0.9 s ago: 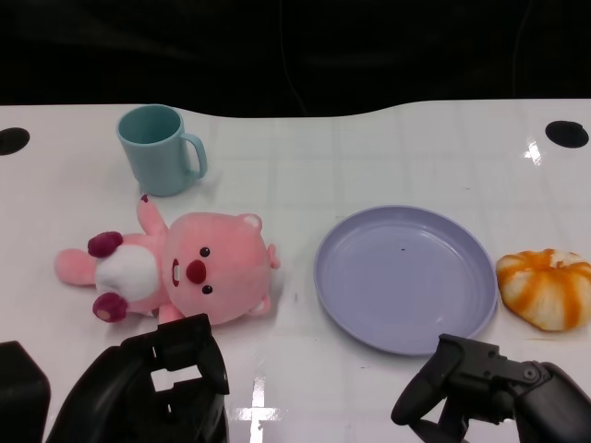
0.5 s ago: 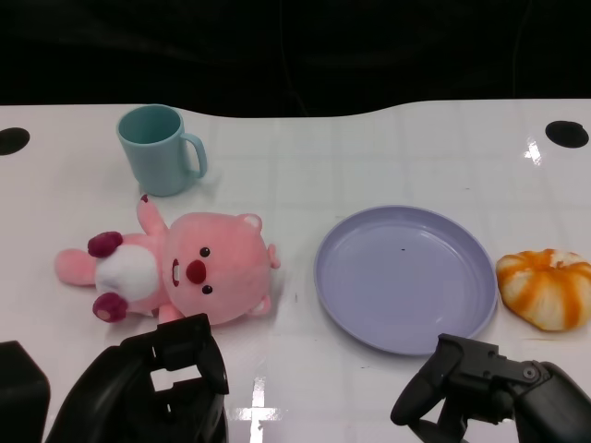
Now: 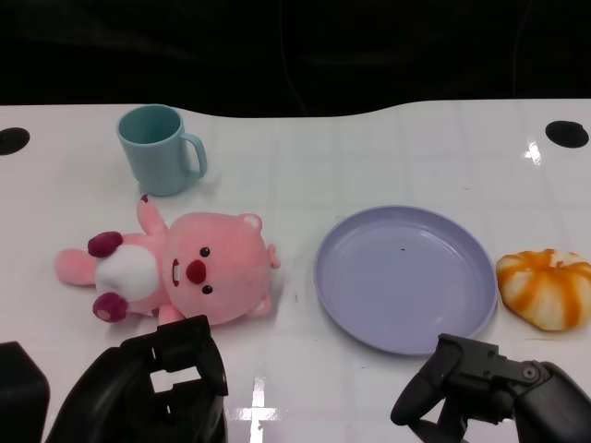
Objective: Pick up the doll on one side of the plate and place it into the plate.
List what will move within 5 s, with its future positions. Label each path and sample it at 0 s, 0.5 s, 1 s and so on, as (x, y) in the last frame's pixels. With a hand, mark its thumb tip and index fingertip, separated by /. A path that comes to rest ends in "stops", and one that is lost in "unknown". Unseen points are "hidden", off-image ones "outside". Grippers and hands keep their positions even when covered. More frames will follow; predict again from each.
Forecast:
pink plush doll: (177, 269) (177, 269) (177, 269) (177, 269) (177, 269) (177, 269) (177, 263) (177, 262) (207, 252) (243, 240) (287, 231)
left robot hand: (213, 391)/(225, 395) (214, 362)/(234, 359) (202, 326)/(207, 257) (180, 306)/(181, 193) (151, 303)/(166, 186) (148, 298)/(162, 207) (151, 288)/(165, 229) (151, 288)/(165, 237) (181, 280)/(195, 224) (217, 268)/(232, 206) (260, 259)/(275, 193)
right robot hand: (409, 422)/(394, 421) (409, 419)/(394, 417) (406, 418)/(391, 416) (404, 416)/(390, 415) (404, 415)/(391, 413) (403, 418)/(389, 416) (404, 420)/(390, 418) (406, 426)/(391, 424) (403, 425)/(388, 423) (399, 422)/(384, 420) (395, 421)/(381, 419)

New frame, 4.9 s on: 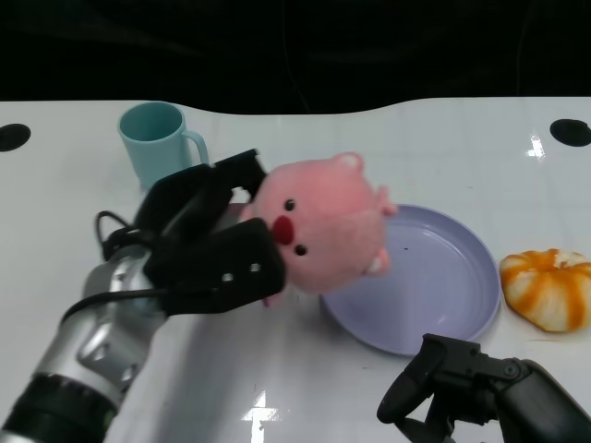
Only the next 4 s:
pink plush doll: (272, 230) (344, 236) (385, 254) (392, 263) stops
left robot hand: (247, 258)/(262, 192) (315, 260)/(328, 199) (365, 265)/(385, 184) (368, 272)/(400, 167) (342, 282)/(379, 183) (311, 294)/(351, 218) (273, 305)/(318, 275) (248, 363)/(277, 374) (230, 389)/(246, 394)
right robot hand: (395, 420)/(381, 418) (393, 425)/(378, 423) (393, 426)/(378, 424) (398, 424)/(383, 423) (401, 424)/(387, 422) (402, 424)/(388, 422) (403, 425)/(388, 424) (404, 426)/(389, 424) (410, 427)/(396, 425)

